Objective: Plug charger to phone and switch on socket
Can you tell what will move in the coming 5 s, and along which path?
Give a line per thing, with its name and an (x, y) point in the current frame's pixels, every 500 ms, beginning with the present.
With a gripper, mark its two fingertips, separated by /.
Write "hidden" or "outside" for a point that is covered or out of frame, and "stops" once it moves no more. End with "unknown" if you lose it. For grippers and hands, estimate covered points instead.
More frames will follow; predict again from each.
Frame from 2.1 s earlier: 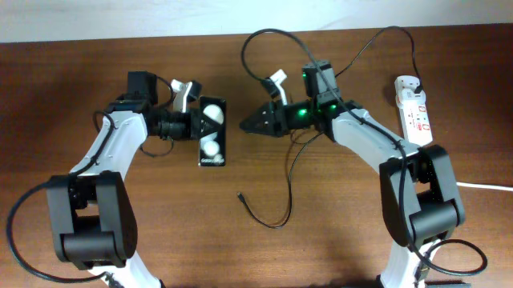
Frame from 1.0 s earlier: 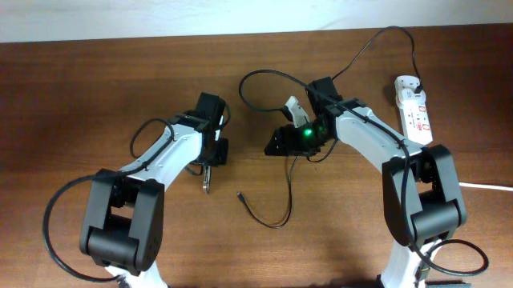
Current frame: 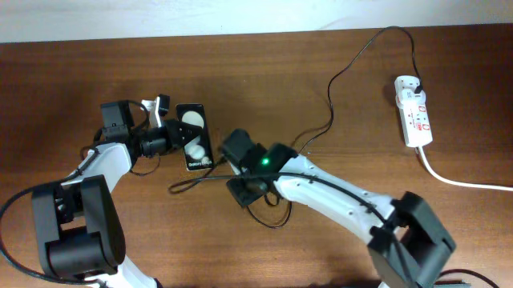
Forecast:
black charger cable: (331, 122) (331, 122) (331, 122) (331, 122) (330, 122) (322, 124) (318, 124) stops
robot's right gripper: (237, 194)/(253, 182) (236, 204)/(259, 189) (238, 209)/(258, 198) (244, 204)/(259, 196) (247, 203)/(247, 203) (216, 194)/(216, 194) (210, 197)/(210, 196) (200, 181)/(200, 181) (206, 176)/(206, 176) (204, 178)/(205, 178) (202, 179)/(202, 179)

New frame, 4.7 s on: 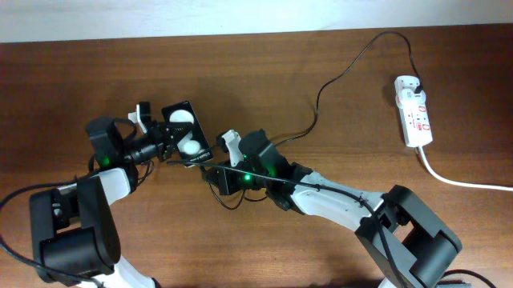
black Galaxy phone: (188, 134) (188, 134) (187, 134) (185, 130) (184, 127) (184, 126) (185, 128) (197, 139) (212, 152) (220, 150) (219, 151)
robot's left gripper: (192, 127)/(192, 126) (192, 127)/(192, 127) (192, 126)/(192, 126) (191, 125)/(191, 125) (189, 121)/(189, 120) (189, 120)/(189, 119) (188, 120)/(189, 119) (195, 128)/(196, 128) (214, 146)/(215, 146) (222, 143)/(225, 143) (217, 144)/(228, 142)
robot's right gripper: (204, 176)/(205, 175) (204, 177)/(204, 177) (206, 175)/(206, 175) (206, 171)/(207, 171) (206, 164)/(206, 164) (206, 161)/(206, 161) (206, 161)/(206, 161) (224, 153)/(246, 149) (291, 182)/(326, 189) stops

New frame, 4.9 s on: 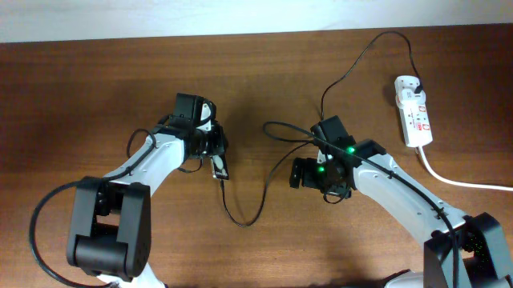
robot's left gripper: (218, 144)/(227, 142) (209, 145)/(236, 140) (220, 142)/(220, 142) (196, 144)/(229, 138) stops
robot's right gripper: (292, 181)/(326, 188) (292, 181)/(326, 188) (292, 181)/(326, 188) (304, 173)/(321, 178) (370, 152)/(408, 172) (421, 130)/(457, 156) (441, 119)/(471, 144) (425, 108)/(450, 133) (423, 112)/(448, 136) (424, 107)/(449, 131) (422, 108)/(448, 132)

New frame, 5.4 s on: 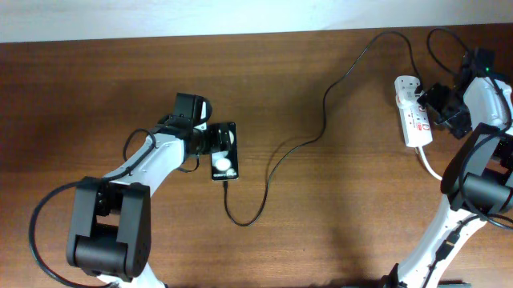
robot's left gripper: (196, 144)/(229, 138) (196, 144)/(229, 138) (196, 144)/(229, 138) (196, 144)/(229, 138) (196, 144)/(229, 138) (196, 144)/(229, 138) (196, 144)/(229, 138) (193, 136)/(227, 130) (188, 126)/(223, 121) (185, 143)/(220, 143) (163, 176)/(199, 174)
robot's right gripper: (421, 109)/(448, 132) (421, 110)/(447, 133) (398, 122)/(431, 139) (400, 125)/(433, 137) (412, 112)/(447, 125) stops

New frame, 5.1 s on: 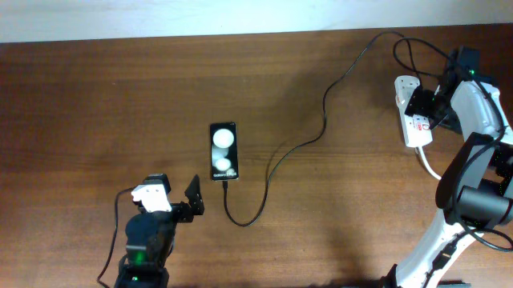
robot's left gripper: (160, 179)/(196, 177) (135, 183)/(178, 181) stops
robot's right gripper: (413, 113)/(448, 126) (413, 113)/(448, 126) (413, 113)/(448, 126) (413, 113)/(448, 126) (413, 113)/(448, 126) (457, 67)/(503, 85) (495, 54)/outside (466, 52)/outside (419, 91)/(466, 104) (407, 125)/(452, 137) (384, 151)/(428, 158)

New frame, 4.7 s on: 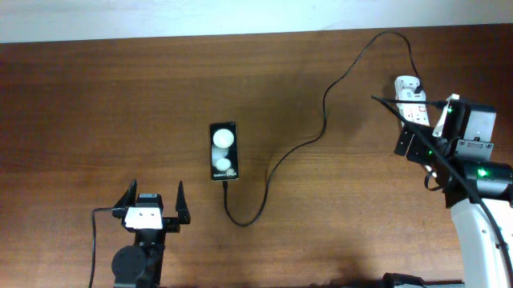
robot's right gripper: (406, 133)/(451, 145) (374, 164)/(416, 171) (356, 156)/(393, 160) (353, 167)/(390, 169) (352, 179)/(389, 180) (347, 180)/(386, 174) (347, 179)/(388, 169) stops

